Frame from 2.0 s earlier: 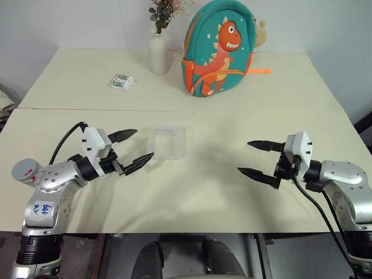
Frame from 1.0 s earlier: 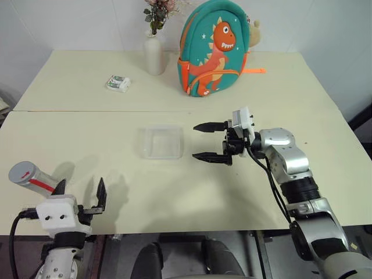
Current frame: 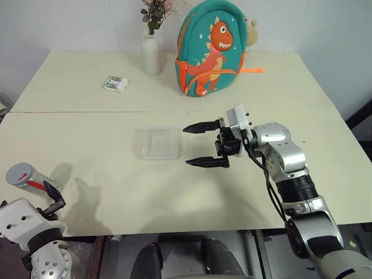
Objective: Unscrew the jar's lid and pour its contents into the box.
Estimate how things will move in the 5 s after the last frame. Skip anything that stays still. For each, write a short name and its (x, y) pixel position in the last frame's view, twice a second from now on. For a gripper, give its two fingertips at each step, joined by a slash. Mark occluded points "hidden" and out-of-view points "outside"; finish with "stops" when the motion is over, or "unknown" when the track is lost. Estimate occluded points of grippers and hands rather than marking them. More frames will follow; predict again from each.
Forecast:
silver jar with red stripe: (34, 181) (33, 182) (31, 183) (31, 178) (93, 121) (160, 135) (167, 138) (169, 139) (174, 148) (178, 150) (170, 145)
gray jar lid with red arrow: (19, 174) (18, 175) (17, 176) (16, 171) (80, 105) (156, 117) (164, 121) (167, 123) (172, 132) (176, 135) (167, 130)
left gripper: (3, 201)/(44, 180) (8, 191)/(43, 173) (6, 185)/(35, 169) (13, 179)/(34, 166) (77, 110)/(102, 113) (156, 117)/(169, 134) (163, 119)/(174, 138) (165, 121)/(176, 140) (170, 131)/(181, 152) (173, 133)/(185, 154) (166, 129)/(177, 148)
right gripper: (183, 130)/(185, 162) (176, 130)/(180, 163) (174, 129)/(177, 162) (176, 128)/(178, 160) (195, 116)/(191, 145) (171, 102)/(162, 128) (163, 106)/(153, 131) (161, 113)/(156, 131) (162, 123)/(164, 144) (164, 126)/(171, 148) (161, 115)/(166, 146)

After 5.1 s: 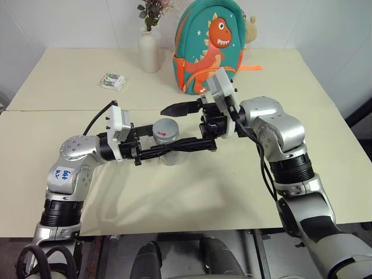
right gripper: (160, 113)/(164, 146) (158, 109)/(159, 140) (159, 107)/(157, 137) (171, 99)/(170, 128) (170, 98)/(169, 126) (155, 110)/(152, 138) (162, 108)/(160, 135) (174, 104)/(173, 129) (175, 103)/(173, 128) (155, 109)/(152, 136) (160, 109)/(157, 135)

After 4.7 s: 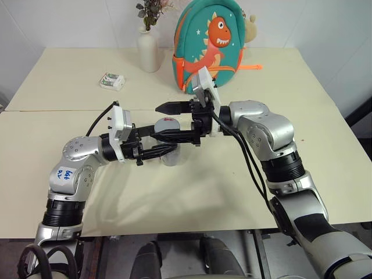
silver jar with red stripe: (169, 143) (169, 142) (169, 143) (170, 143) (170, 144) (170, 143) (169, 143) (163, 142) (160, 140) (157, 139) (144, 130)
gray jar lid with red arrow: (167, 127) (167, 126) (167, 126) (168, 127) (168, 128) (167, 127) (178, 111) (199, 112) (204, 131) (209, 149) (209, 149)
left gripper: (165, 128)/(178, 146) (165, 128)/(178, 144) (166, 128)/(178, 145) (166, 129)/(178, 146) (166, 129)/(178, 146) (166, 128)/(178, 145) (164, 128)/(177, 145) (159, 128)/(172, 144) (156, 127)/(169, 143) (153, 126)/(166, 141) (139, 113)/(154, 129)
right gripper: (155, 109)/(150, 135) (164, 108)/(162, 134) (175, 104)/(173, 128) (176, 100)/(176, 123) (164, 108)/(165, 133) (157, 115)/(158, 137) (169, 102)/(168, 119) (193, 103)/(189, 116) (203, 115)/(197, 131) (213, 127)/(205, 145) (214, 107)/(209, 134)

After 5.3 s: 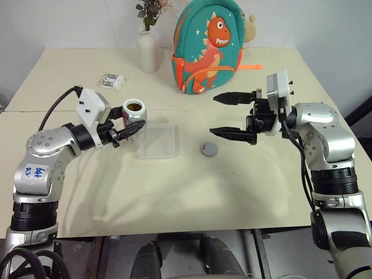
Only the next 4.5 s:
silver jar with red stripe: (135, 124) (125, 107) (144, 88) (117, 99) (80, 110) (58, 127) (56, 134) (54, 135) (49, 137) (47, 138)
small brown pellet: hidden hidden (159, 123) (166, 148) (168, 151) (170, 151) (169, 152) (168, 152) (165, 153) (164, 153)
small brown pellet: hidden hidden hidden (160, 134) (162, 147) (164, 152) (163, 152) (162, 153) (159, 154) (158, 155)
left gripper: (131, 105)/(146, 121) (134, 95)/(144, 107) (151, 95)/(159, 93) (116, 102)/(128, 99) (69, 108)/(87, 103) (44, 123)/(63, 118) (40, 132)/(63, 127) (41, 139)/(78, 140) (82, 139)/(107, 159) (101, 140)/(120, 169)
right gripper: (213, 99)/(209, 130) (204, 103)/(201, 133) (203, 102)/(198, 130) (201, 104)/(196, 132) (200, 110)/(196, 139) (196, 115)/(194, 144) (193, 116)/(191, 146) (196, 118)/(194, 147) (210, 122)/(209, 151) (220, 126)/(219, 154)

